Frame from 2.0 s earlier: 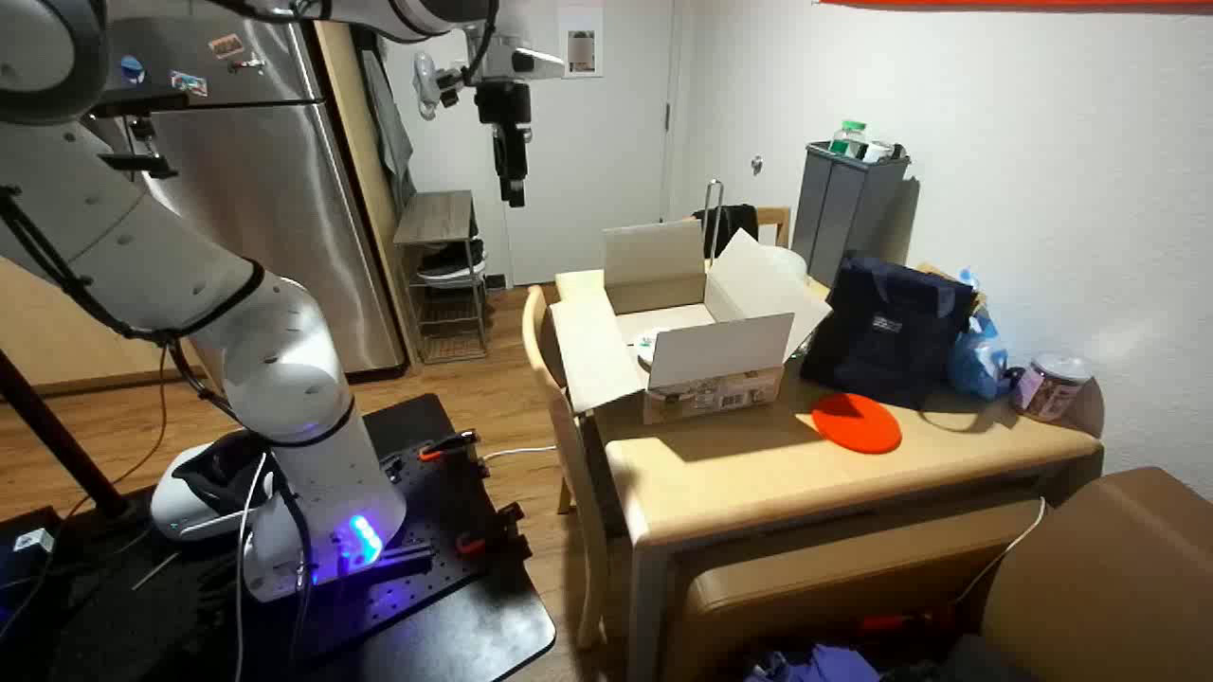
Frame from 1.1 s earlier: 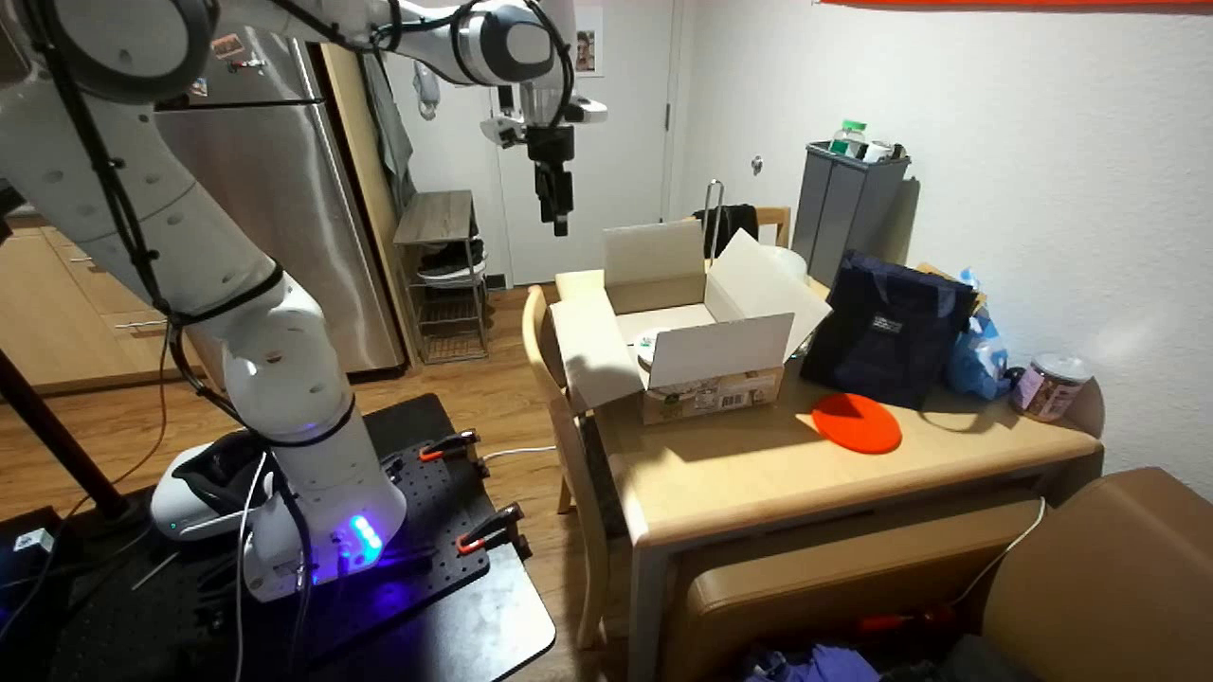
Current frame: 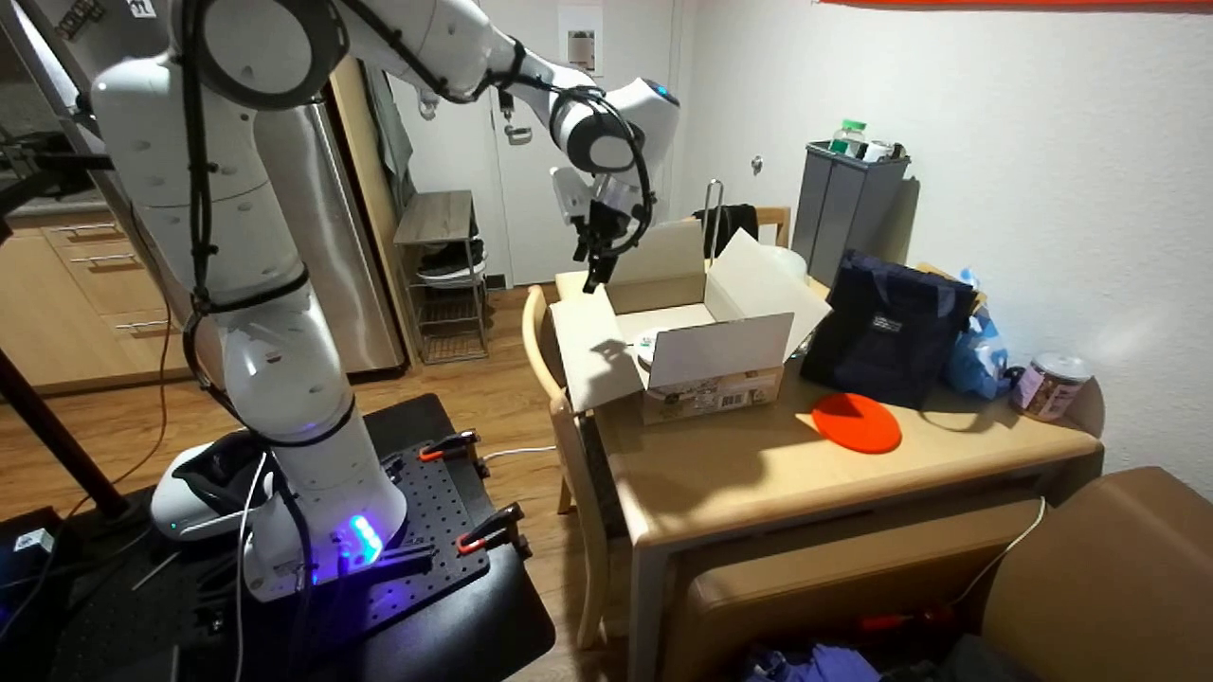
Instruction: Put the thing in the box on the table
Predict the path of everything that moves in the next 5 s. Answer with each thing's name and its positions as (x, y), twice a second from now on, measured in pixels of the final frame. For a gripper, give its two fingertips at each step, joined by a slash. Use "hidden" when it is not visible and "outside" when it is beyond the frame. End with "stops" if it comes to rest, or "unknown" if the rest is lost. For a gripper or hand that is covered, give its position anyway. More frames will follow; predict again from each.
gripper: (588, 292)/(578, 262) (612, 313)/(608, 279) (614, 311)/(609, 278) (637, 313)/(632, 279) (672, 336)/(664, 304) (686, 355)/(678, 323) (691, 363)/(685, 329) (690, 360)/(687, 324) (687, 366)/(684, 331) (685, 372)/(681, 337) (688, 351)/(681, 318)

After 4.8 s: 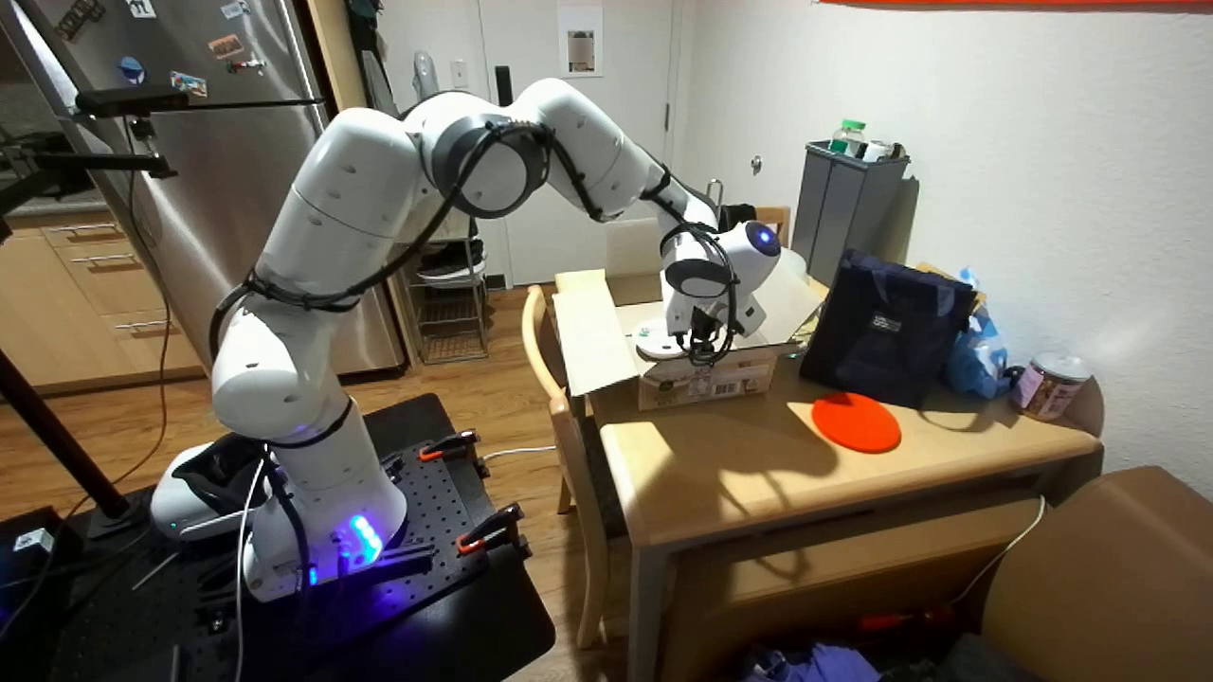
gripper: (687, 363)/(682, 328) (684, 328)/(674, 298) (669, 298)/(656, 271) (666, 295)/(647, 270) (680, 299)/(654, 276) (681, 309)/(654, 286) (679, 315)/(652, 290) (686, 329)/(661, 302) (687, 335)/(662, 309) (689, 344)/(664, 318) (693, 346)/(668, 321)

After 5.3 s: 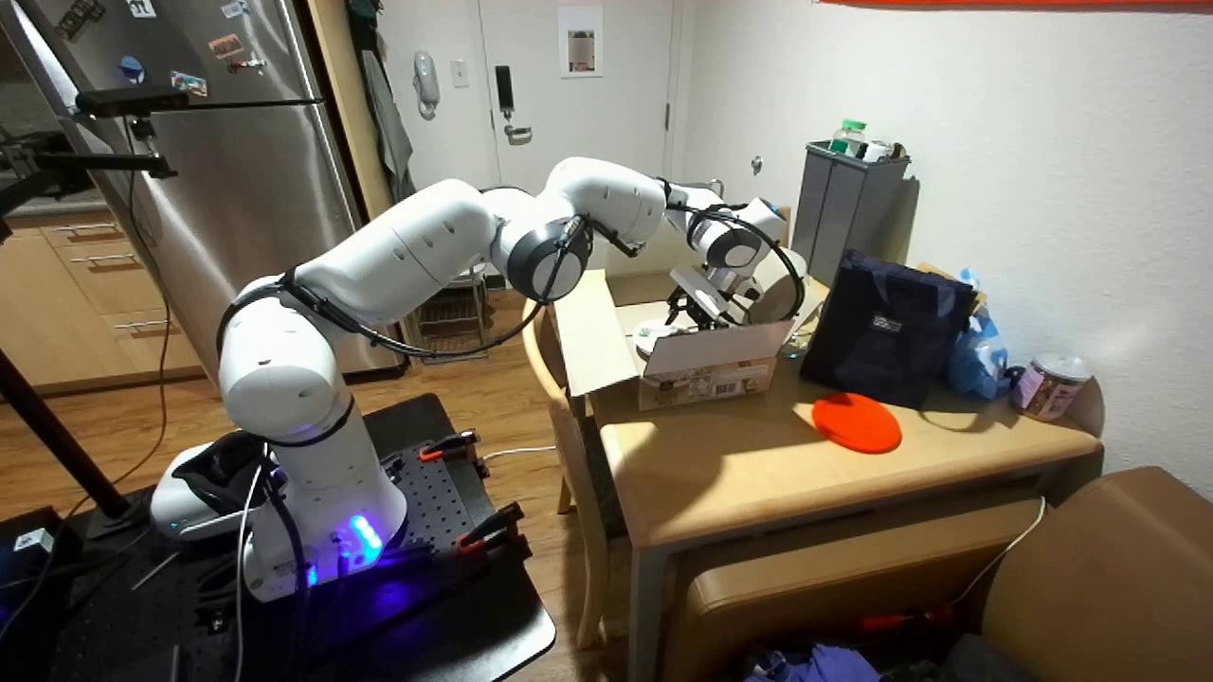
white patterned dish: (665, 341) (664, 340) (662, 338) (664, 336) (673, 333) (682, 330) (688, 324) (701, 309) (719, 285) (734, 257) (746, 258)
gripper: (692, 352)/(668, 326) (684, 350)/(673, 339) (682, 345)/(680, 343) (682, 343)/(681, 342) (688, 327)/(687, 326) (692, 315)/(691, 314) (699, 307)/(698, 306) (709, 290)/(708, 290) (732, 263)/(731, 262) (743, 227)/(742, 226) (756, 231)/(755, 230)

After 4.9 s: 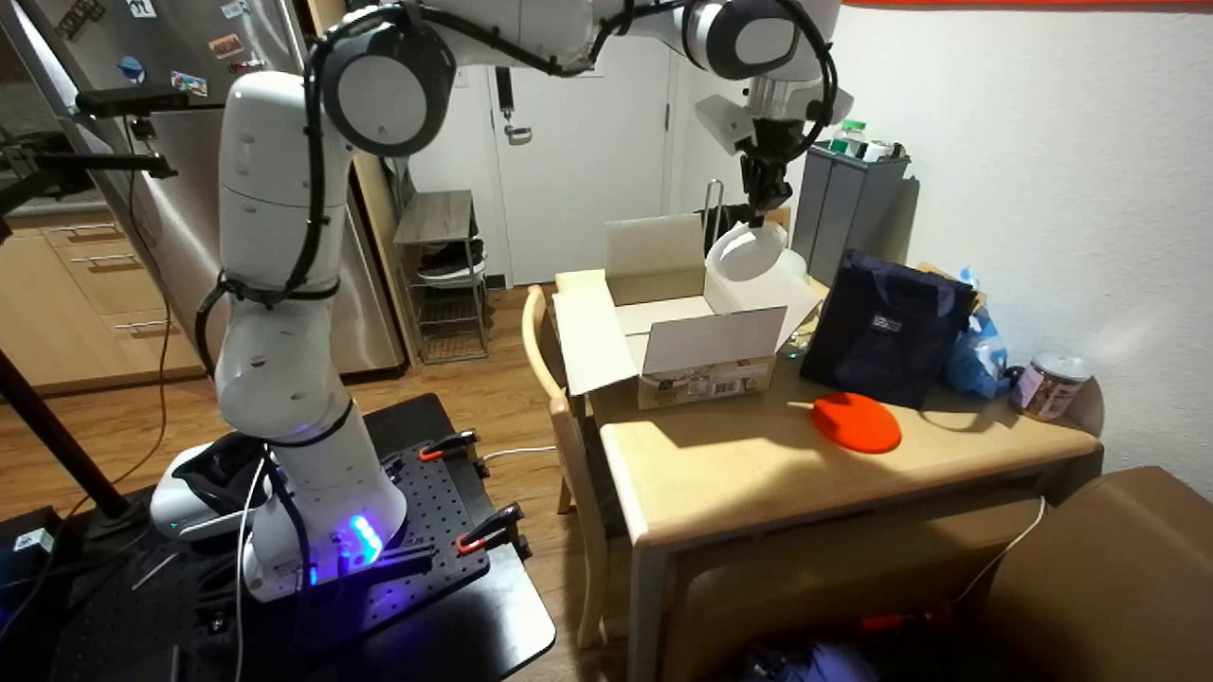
white patterned dish: (747, 252) (740, 296) (729, 327) (723, 339) (731, 364) (734, 388) (733, 405) (732, 415) (730, 424) stops
gripper: (755, 227)/(754, 226) (756, 276)/(756, 274) (730, 313)/(730, 311) (721, 322)/(721, 321) (729, 351)/(730, 349) (745, 393)/(746, 391) (743, 388)/(744, 386) (721, 405)/(722, 403) (726, 423)/(727, 421) (730, 442)/(731, 440) (733, 453)/(737, 425)

